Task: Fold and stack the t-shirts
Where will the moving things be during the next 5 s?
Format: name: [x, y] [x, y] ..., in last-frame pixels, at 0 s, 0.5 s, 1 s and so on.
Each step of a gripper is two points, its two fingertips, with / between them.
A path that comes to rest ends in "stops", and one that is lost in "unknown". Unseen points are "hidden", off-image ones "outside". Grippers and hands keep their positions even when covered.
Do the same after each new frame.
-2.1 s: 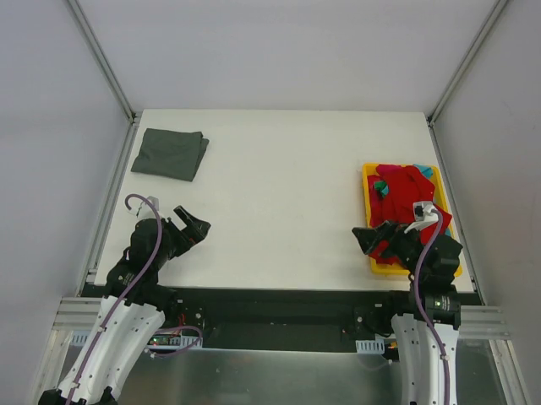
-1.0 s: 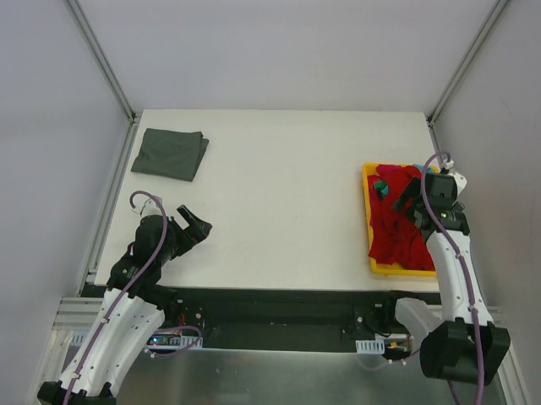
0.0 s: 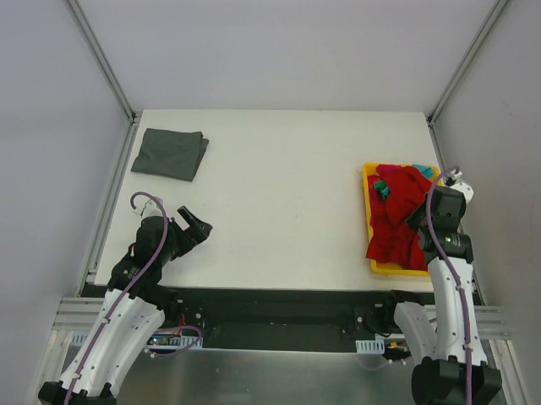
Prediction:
red t-shirt: [404, 216] [412, 200] [374, 169] [311, 177] [284, 201] [277, 231] [274, 232] [274, 232] [272, 232] [267, 233] [265, 233]
robot's left gripper: [188, 239]/[209, 225] [188, 239]/[209, 225] [188, 239]/[209, 225] [188, 238]/[209, 224] [188, 240]/[208, 225] [187, 248]/[207, 230] [200, 247]/[218, 231] [219, 229]/[228, 222] [219, 225]/[219, 225] [208, 229]/[208, 229] [207, 229]/[207, 229]
robot's right gripper: [418, 216]/[418, 216] [442, 163]/[442, 163] [402, 125]/[402, 125] [314, 136]/[314, 136] [284, 164]/[284, 164] [275, 210]/[302, 199] [324, 223]/[354, 221] [330, 231]/[359, 229] [326, 235]/[356, 234] [318, 230]/[344, 222] [308, 226]/[327, 216]

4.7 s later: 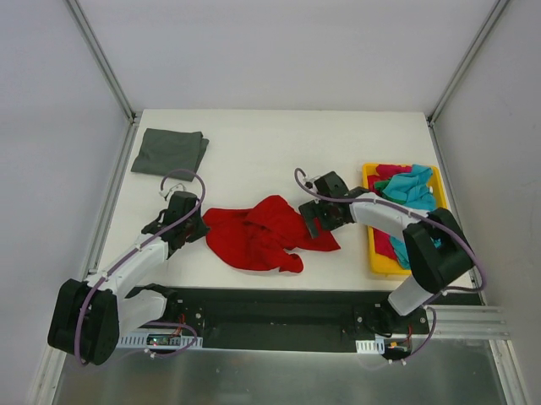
red t-shirt: [266, 234] [265, 231] [264, 223] [264, 215] [264, 200] [273, 208] [284, 223] [286, 221] [286, 221] [286, 207] [288, 195]
robot's left gripper: [207, 229]/[207, 229] [206, 229]/[206, 229] [204, 231]/[204, 231] [189, 180]/[189, 180] [109, 137]/[109, 137] [80, 142]/[80, 142] [152, 234]/[174, 215] [159, 222]/[181, 200] [170, 233]/[191, 213] [172, 236]/[193, 215] [174, 245]/[194, 225]
robot's right gripper: [313, 233]/[336, 223] [307, 223]/[323, 215] [307, 219]/[309, 219] [352, 181]/[352, 181] [433, 146]/[433, 146] [443, 150]/[443, 150] [324, 159]/[340, 158] [291, 187]/[321, 180] [283, 260]/[310, 253] [308, 221]/[334, 224] [323, 177]/[349, 179]

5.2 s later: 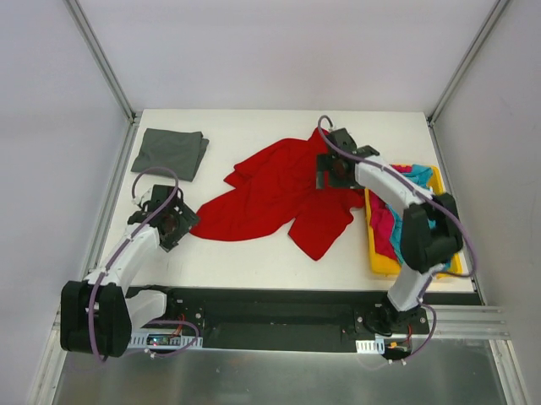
red t-shirt: [288, 192] [288, 192] [288, 192] [289, 192] [288, 192] [288, 192] [288, 192] [288, 192] [286, 190] [290, 175] [289, 178]
robot's left gripper: [178, 241]/[195, 224] [183, 237]/[193, 228] [191, 223]/[193, 222] [194, 227]/[194, 227] [191, 230]/[191, 230] [191, 231]/[191, 231] [191, 232]/[191, 232] [191, 232]/[191, 232] [191, 227]/[191, 227] [172, 151]/[172, 151] [104, 105]/[104, 105]
robot's right gripper: [325, 186]/[352, 186] [341, 220]/[369, 222] [339, 238]/[365, 243] [323, 259]/[350, 258] [298, 254]/[327, 251] [304, 258]/[327, 257] [304, 256]/[320, 256] [313, 251]/[320, 251] [329, 244]/[329, 244] [375, 157]/[375, 157] [454, 113]/[454, 113]

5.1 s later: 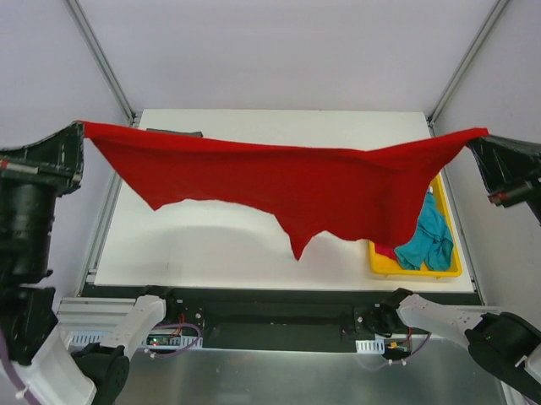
red t-shirt: [287, 181] [277, 219] [272, 233] [270, 245] [270, 246] [270, 253] [270, 256] [270, 259] [270, 259] [270, 250] [270, 240]
robot's left gripper: [80, 116]/[80, 116] [103, 107]/[103, 107] [189, 168]/[189, 168] [191, 172]/[191, 172] [186, 179]/[186, 179] [176, 200]/[176, 200] [168, 207]/[168, 207] [154, 227]/[173, 217] [163, 222]/[188, 206] [173, 226]/[197, 213] [175, 208]/[198, 195]
robot's right gripper: [468, 130]/[468, 130] [458, 113]/[458, 113] [340, 151]/[340, 151] [325, 163]/[325, 163] [332, 177]/[332, 177] [336, 201]/[336, 201] [344, 216]/[344, 216] [334, 251]/[351, 253] [313, 232]/[340, 233] [312, 229]/[339, 231] [313, 206]/[338, 210]

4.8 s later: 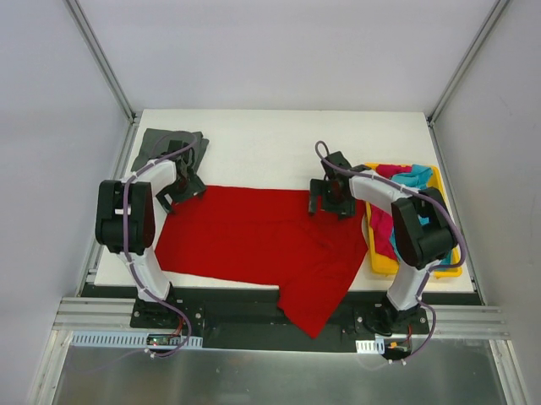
red t-shirt: [270, 241] [270, 237] [270, 233] stops
robot's left gripper: [175, 213]/[197, 199] [173, 209]/[196, 195] [157, 255]/[175, 232] [157, 278]/[168, 258] [162, 261]/[165, 256] [166, 255]/[166, 255] [167, 254]/[167, 254] [168, 254]/[168, 254] [169, 252]/[169, 252] stops
robot's right gripper: [313, 214]/[339, 217] [312, 203]/[338, 205] [314, 222]/[339, 222] [313, 231]/[337, 230] [312, 233]/[337, 231] [302, 284]/[322, 270] [303, 319]/[312, 309] [314, 307]/[314, 307] [312, 298]/[316, 294] [311, 305]/[313, 303] [319, 286]/[319, 286]

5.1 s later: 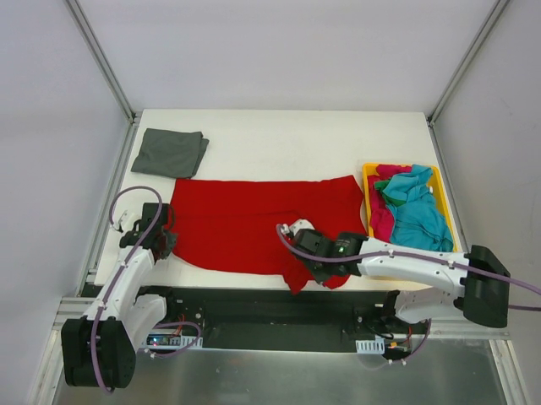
red t-shirt: [270, 229] [269, 219] [266, 214] [265, 213] [265, 212] [265, 212] [265, 212] [264, 210] [260, 203] stops
robot's left gripper: [169, 245]/[169, 245] [169, 234]/[169, 234] [169, 223]/[169, 223] [166, 223]/[166, 223] [163, 220]/[163, 220] [156, 224]/[169, 208] [155, 228]/[175, 206] [166, 232]/[188, 213] [166, 232]/[188, 213] [177, 219]/[198, 201] [205, 231]/[228, 218]
robot's right gripper: [319, 272]/[319, 272] [324, 222]/[324, 222] [326, 204]/[326, 204] [330, 200]/[330, 200] [332, 200]/[332, 200] [320, 192]/[336, 187] [307, 214]/[333, 210] [281, 213]/[305, 211] [261, 180]/[284, 178] [283, 210]/[307, 210] [294, 200]/[318, 203]

